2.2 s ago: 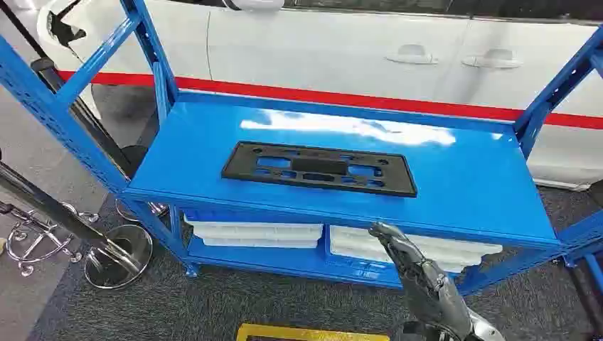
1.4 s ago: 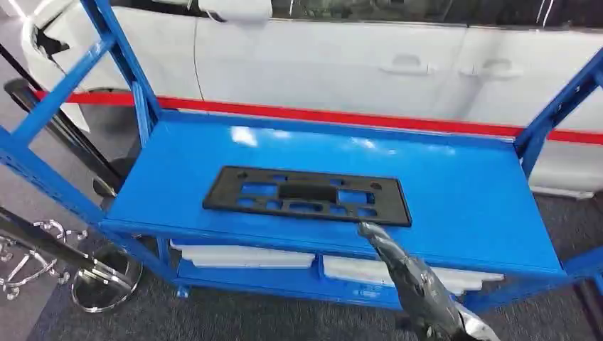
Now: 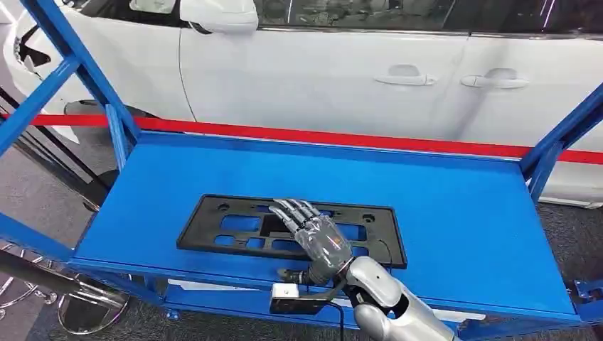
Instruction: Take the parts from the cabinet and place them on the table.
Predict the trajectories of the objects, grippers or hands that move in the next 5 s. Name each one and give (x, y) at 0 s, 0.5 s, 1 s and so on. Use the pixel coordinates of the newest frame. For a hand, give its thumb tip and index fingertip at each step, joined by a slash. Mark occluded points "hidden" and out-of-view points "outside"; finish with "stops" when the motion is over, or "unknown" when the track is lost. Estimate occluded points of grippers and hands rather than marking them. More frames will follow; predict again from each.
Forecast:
black license plate holder: (293, 230) (289, 236) (299, 236) (294, 227) (304, 224) (312, 212) (319, 186) (350, 195) (381, 204) (406, 224) (423, 252)
right robot hand: (279, 273)/(269, 207) (281, 272)/(256, 222) (282, 268)/(250, 226) (289, 259)/(268, 226) (296, 254)/(282, 232) (314, 249)/(301, 224) (346, 246)/(341, 209) (361, 260)/(351, 220) (376, 275)/(361, 230) (391, 292)/(368, 244) (406, 303)/(380, 255)

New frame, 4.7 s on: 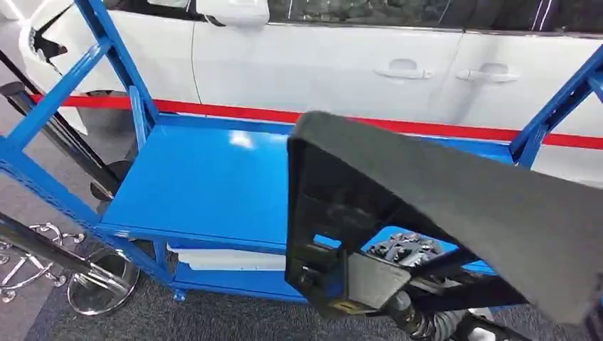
black license plate holder: (415, 235) (429, 264) (433, 269) (430, 261) (428, 260) (423, 265) (418, 269) (416, 274) (416, 280) (425, 292) (433, 304)
right robot hand: (397, 300)/(369, 251) (413, 305)/(386, 258) (418, 309)/(392, 262) (417, 304)/(390, 258) (415, 304)/(389, 258) (410, 306)/(388, 260) (409, 311)/(388, 263) (412, 322)/(391, 269) (416, 330)/(396, 272) (423, 331)/(405, 263) (429, 331)/(414, 255)

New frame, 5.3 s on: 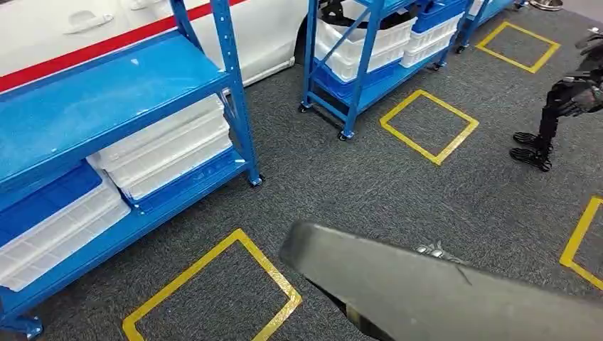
black license plate holder: (438, 311) (440, 311) (443, 311) (435, 286) (415, 231) (392, 218) (370, 257) (349, 297) (344, 297) (353, 301) (363, 283)
right robot hand: (433, 332)/(419, 251) (434, 332)/(420, 250) (435, 332)/(421, 250) (424, 323)/(409, 256) (399, 299)/(375, 253) (380, 289)/(354, 235) (364, 307)/(347, 237) (349, 325)/(341, 239) (345, 325)/(337, 241) (347, 328)/(341, 245) (339, 320)/(325, 259)
human hand on the left: outside outside outside outside outside outside outside (523, 94)/(525, 102) (465, 85)/(466, 92) (413, 71)/(416, 77) (367, 62)/(370, 70)

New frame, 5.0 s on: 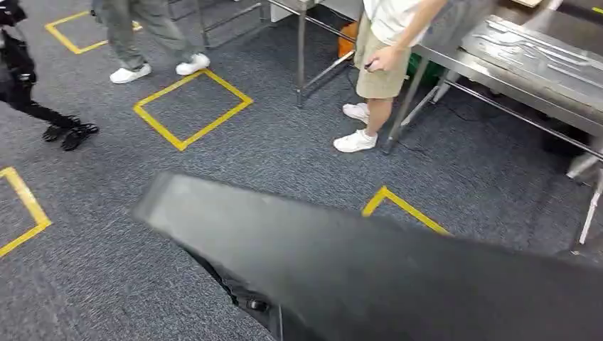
black license plate holder: (363, 283) (339, 256) (321, 229) (328, 211) (337, 209) (342, 208) (347, 212) (355, 215) (364, 217) stops
right robot hand: (339, 320)/(325, 259) (333, 318)/(311, 267) (328, 312)/(308, 265) (330, 302)/(316, 256) (335, 301)/(322, 254) (339, 300)/(326, 253) (342, 303)/(329, 255) (346, 305)/(332, 257) (350, 306)/(334, 258) stops
human hand on the left: (367, 62)/(370, 70) (315, 59)/(320, 66) (270, 57)/(276, 64) (218, 66)/(224, 72) (171, 78)/(178, 86) (108, 95)/(117, 105) (71, 100)/(83, 110) (51, 104)/(63, 115) (33, 109)/(46, 121) (19, 121)/(33, 135) (7, 127)/(23, 139)

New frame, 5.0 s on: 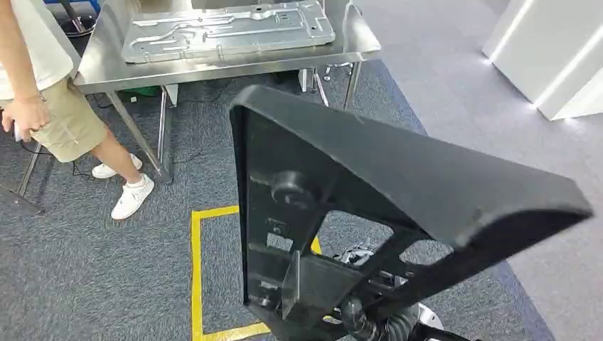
black license plate holder: (366, 217) (358, 214) (348, 213) (343, 218) (337, 222) (347, 216) (353, 214) (355, 217) (356, 217) (357, 217) (361, 205)
right robot hand: (352, 306)/(337, 258) (350, 304)/(336, 256) (346, 300)/(333, 254) (345, 301)/(332, 256) (344, 302)/(331, 258) (350, 300)/(337, 256) (351, 300)/(338, 256) (352, 304)/(338, 258) (352, 304)/(340, 258) (353, 303)/(341, 257) (360, 289)/(351, 246)
human hand on the left: (7, 127)/(23, 139) (2, 146)/(13, 157) (1, 159)/(9, 168) (1, 159)/(13, 169) (0, 172)/(4, 179) (0, 184)/(2, 191) outside outside outside outside outside

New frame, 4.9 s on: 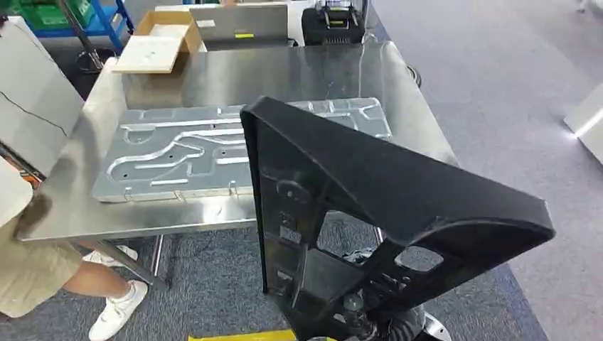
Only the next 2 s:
black license plate holder: (358, 217) (375, 156) (366, 143) (340, 161) (324, 172)
right robot hand: (353, 302)/(342, 257) (386, 238)/(387, 201) (376, 205)/(377, 176) (338, 193)/(331, 171) (315, 187)/(303, 168)

